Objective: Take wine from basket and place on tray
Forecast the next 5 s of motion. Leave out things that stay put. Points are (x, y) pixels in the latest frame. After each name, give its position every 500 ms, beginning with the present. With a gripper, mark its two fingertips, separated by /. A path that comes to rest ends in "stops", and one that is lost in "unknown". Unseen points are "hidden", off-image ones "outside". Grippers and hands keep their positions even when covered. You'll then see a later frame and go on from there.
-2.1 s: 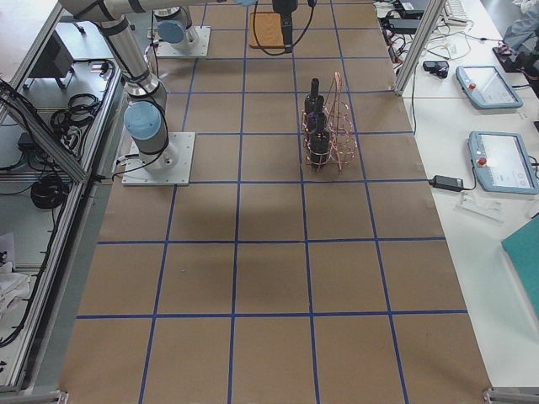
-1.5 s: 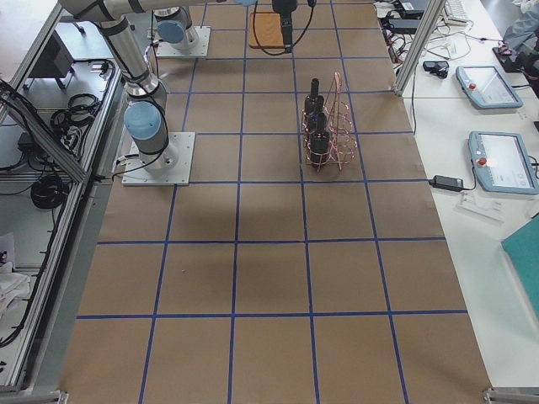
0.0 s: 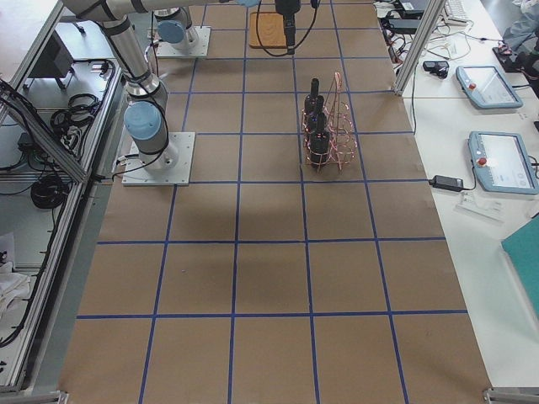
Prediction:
dark wine bottle: (318, 125) (318, 125) (318, 125) (318, 125) (318, 123) (319, 117) (314, 107) (297, 91) (273, 78) (279, 63) (283, 49)
robot's right gripper: (291, 39)/(292, 54) (297, 38)/(299, 53) (318, 57)/(320, 73) (321, 85)/(323, 102) (316, 97)/(319, 113) (319, 102)/(320, 109) (320, 80)/(321, 86) (290, 60)/(290, 66) (271, 53)/(270, 58) (282, 34)/(280, 39) (281, 27)/(279, 32)

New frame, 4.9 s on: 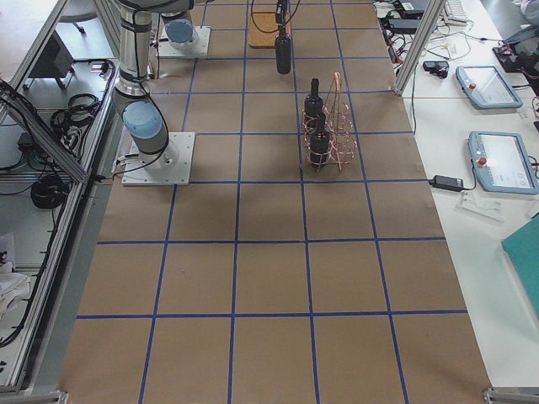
robot's left gripper: outside outside outside outside outside outside outside outside outside (283, 3)/(283, 12) (284, 13)/(284, 23)
robot's right gripper: (282, 28)/(281, 32) (279, 27)/(278, 31) (281, 25)/(279, 29) (285, 22)/(283, 26) (283, 21)/(281, 26) (285, 11)/(279, 22) (290, 7)/(284, 20) (289, 17)/(286, 33) (282, 29)/(282, 43) (285, 30)/(286, 44) (288, 33)/(290, 47)

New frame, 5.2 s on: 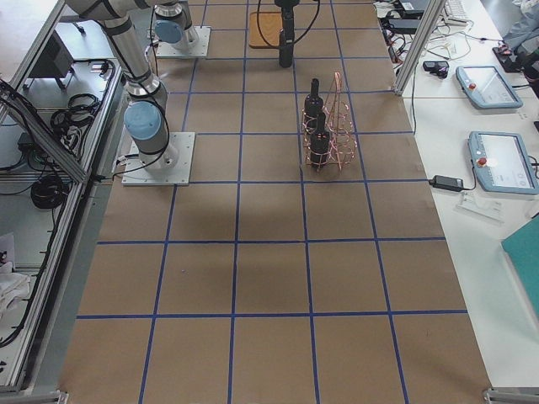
dark wine bottle: (286, 45) (286, 45) (286, 45) (286, 45) (288, 41) (290, 34) (285, 17) (279, 9) (273, 10) stops
robot's left gripper: (284, 17)/(284, 26) (285, 20)/(284, 28) (286, 21)/(285, 28) (286, 22)/(286, 28) (285, 24)/(285, 28) (288, 16)/(288, 19) outside outside outside stops

